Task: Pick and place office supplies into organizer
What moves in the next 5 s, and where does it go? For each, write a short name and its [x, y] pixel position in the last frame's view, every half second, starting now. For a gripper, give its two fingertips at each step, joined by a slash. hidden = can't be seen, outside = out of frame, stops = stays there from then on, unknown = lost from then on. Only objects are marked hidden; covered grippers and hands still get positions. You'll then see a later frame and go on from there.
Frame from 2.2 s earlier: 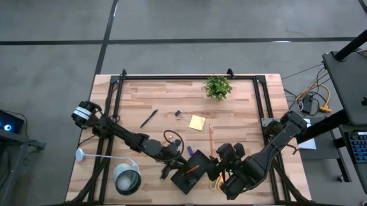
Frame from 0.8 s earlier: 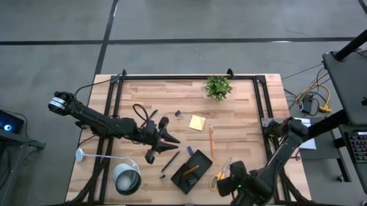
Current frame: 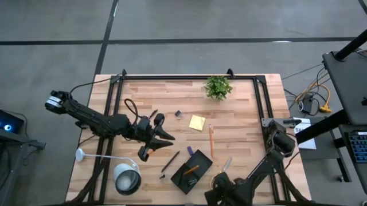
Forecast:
robot's right gripper: [216, 190]/[221, 188] [213, 189]/[215, 185] [214, 188]/[215, 184] [211, 192]/[212, 189] [212, 191]/[212, 188] [211, 190]/[212, 187] [212, 191]/[213, 188] [212, 191]/[212, 190] [209, 187]/[209, 187] [207, 191]/[208, 190] [204, 188]/[211, 187]

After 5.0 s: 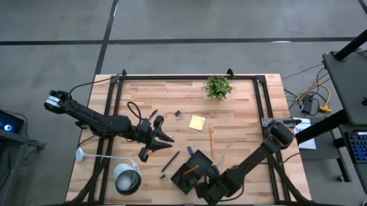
yellow-handled scissors: [216, 175] [216, 174] hidden hidden hidden [229, 186] stops
robot's right gripper: [204, 188]/[211, 187] [205, 186]/[211, 184] [205, 185]/[211, 183] [203, 184]/[208, 183] [206, 190]/[212, 188] [209, 190]/[215, 188] [210, 187]/[216, 185] [216, 184]/[221, 181] [215, 184]/[219, 181] [214, 186]/[218, 182] [213, 181]/[215, 179]

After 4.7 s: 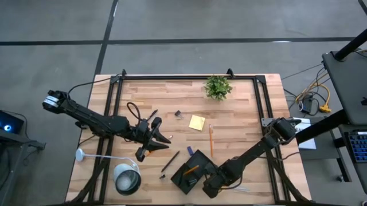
yellow-handled scissors: [229, 186] [227, 187] [225, 189] [223, 191] [223, 188] [223, 180] [223, 172] [218, 160] [205, 142] [190, 142] [178, 157]
robot's left gripper: [170, 143]/[169, 146] [170, 143]/[169, 146] [170, 143]/[169, 146] [170, 143]/[169, 146] [170, 143]/[169, 146] [170, 143]/[169, 146] [170, 143]/[169, 146] [170, 142]/[168, 146] [168, 142]/[167, 145] [154, 121]/[153, 124] [146, 112]/[145, 115]
robot's right gripper: [216, 187]/[219, 183] [212, 179]/[213, 177] [213, 180]/[214, 178] [214, 179]/[214, 179] [214, 177]/[214, 177] [217, 174]/[217, 174] [223, 158]/[223, 158] [218, 140]/[218, 140] [204, 122]/[204, 122] [184, 133]/[184, 133] [175, 146]/[175, 146]

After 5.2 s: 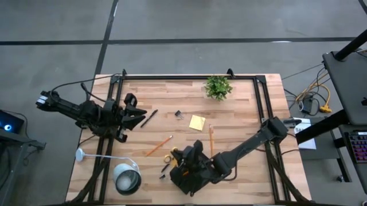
yellow-handled scissors: [175, 161] [175, 165] [178, 172] [180, 171] [182, 173] [185, 174] [188, 174] stops
robot's left gripper: [146, 112]/[145, 115] [146, 112]/[145, 115] [149, 114]/[148, 117] [156, 118]/[156, 122] [169, 126]/[168, 130] [169, 127]/[169, 130] [169, 127]/[168, 130] [167, 126]/[166, 129] [166, 128]/[166, 131] stops
robot's right gripper: [172, 152]/[172, 152] [172, 156]/[172, 155] [174, 158]/[174, 157] [177, 160]/[177, 160] [179, 166]/[180, 165] [176, 168]/[184, 161] [179, 150]/[189, 142] [195, 133]/[203, 128] [201, 135]/[211, 129] [210, 132]/[219, 128] [215, 133]/[223, 132]

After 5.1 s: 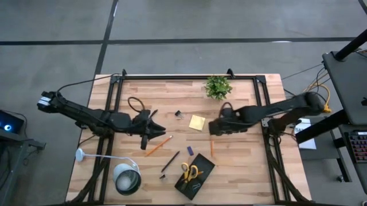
robot's left gripper: [166, 130]/[166, 132] [159, 138]/[159, 141] [155, 149]/[156, 151] [154, 149]/[155, 151] [156, 149]/[157, 152] [157, 149]/[158, 151] [155, 153]/[156, 154] [158, 153]/[158, 153] [160, 150]/[160, 150] [163, 152]/[163, 152] [160, 144]/[162, 149]

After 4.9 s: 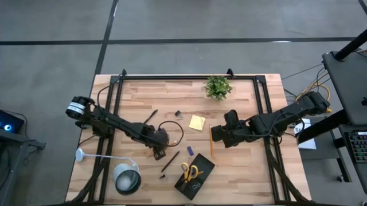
orange pencil: [162, 150] [163, 151] [163, 152] [163, 152] [164, 154] [166, 156] [166, 154] [166, 152] [166, 146] [169, 146] [165, 146]
robot's left gripper: [160, 144]/[162, 148] [162, 147]/[164, 152] [162, 146]/[164, 151] [162, 148]/[163, 153] [165, 152]/[166, 156] [166, 152]/[167, 156] [167, 153]/[167, 153] [169, 148]/[169, 148] [169, 145]/[169, 145] stops
robot's right gripper: [213, 129]/[221, 128] [213, 130]/[220, 128] [213, 130]/[220, 128] [212, 130]/[220, 128] [212, 130]/[220, 128] [212, 130]/[220, 129] [212, 130]/[220, 129] [212, 130]/[220, 128] [212, 130]/[220, 128] [212, 130]/[219, 128] [210, 142]/[215, 135]

